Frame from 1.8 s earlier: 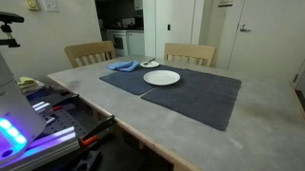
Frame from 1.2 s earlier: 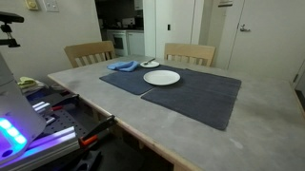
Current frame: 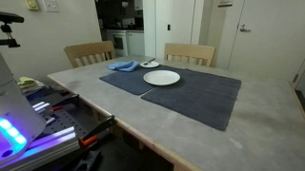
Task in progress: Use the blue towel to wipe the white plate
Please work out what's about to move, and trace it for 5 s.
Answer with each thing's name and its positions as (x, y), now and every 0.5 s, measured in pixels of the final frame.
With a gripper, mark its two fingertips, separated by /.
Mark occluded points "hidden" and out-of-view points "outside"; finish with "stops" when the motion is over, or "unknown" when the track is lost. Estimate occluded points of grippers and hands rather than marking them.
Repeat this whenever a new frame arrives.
gripper: (124, 14)/(104, 11) (124, 14)/(104, 11) (123, 14)/(104, 11) (122, 10)/(103, 8) (126, 16)/(109, 16) (125, 24)/(109, 24) (122, 31)/(107, 30) (121, 40)/(106, 40) (119, 46)/(105, 45) (120, 45)/(106, 45) (119, 51)/(106, 51)

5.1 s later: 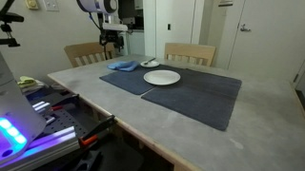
blue towel: (124, 66) (124, 66) (124, 66) (124, 66) (124, 66) (125, 66) (126, 66) (129, 65) (133, 63) (140, 57) (147, 51)
gripper: (119, 52)/(106, 52) (120, 62)/(108, 62) (120, 62)/(108, 63) (122, 62)/(110, 64) (121, 66)/(109, 68) (121, 66)/(112, 68) (120, 66)/(117, 67) (124, 65)/(124, 65) (131, 55)/(131, 55) (139, 45)/(139, 45) (145, 36)/(145, 37)

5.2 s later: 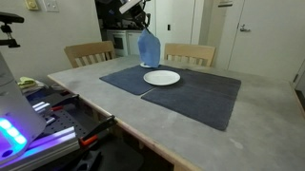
blue towel: (150, 48) (152, 48) (155, 48) (154, 50) (161, 51) (161, 56) (160, 60) (159, 63) (157, 70) (155, 74) (156, 76)
gripper: (149, 33)/(148, 34) (155, 30)/(155, 30) (157, 30)/(156, 31) (155, 32)/(155, 32) (161, 33)/(160, 33) (166, 40)/(165, 40) (164, 42)/(163, 43) (162, 50)/(161, 50) (158, 64)/(158, 64) (156, 70)/(156, 70) (157, 73)/(156, 73)

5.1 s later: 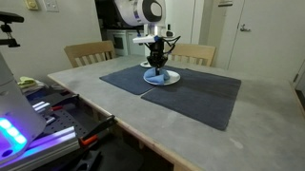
blue towel: (156, 76) (163, 76) (164, 75) (155, 76) (158, 78) (162, 77) (164, 75) (154, 75) (155, 75) (154, 75) (152, 72)
gripper: (157, 75)/(157, 75) (163, 78)/(162, 77) (164, 75)/(164, 75) (155, 77)/(154, 76) (157, 81)/(156, 81) (167, 79)/(166, 78) (164, 75)/(164, 75) (154, 76)/(154, 76) (156, 77)/(155, 76) (155, 76)/(155, 76) (152, 70)/(152, 70)

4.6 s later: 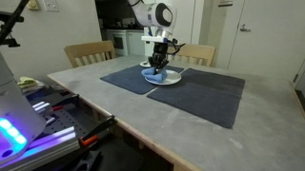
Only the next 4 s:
blue towel: (154, 75) (151, 71) (146, 68) (140, 65) (131, 62) (123, 58) (121, 59) (123, 64) (124, 69)
gripper: (155, 76)/(154, 75) (152, 68)/(151, 68) (145, 60)/(144, 60) (135, 56)/(135, 56) (128, 50)/(127, 50) (121, 42)/(120, 41) (126, 48)/(125, 47) (129, 65)/(128, 65) (125, 69)/(123, 68)

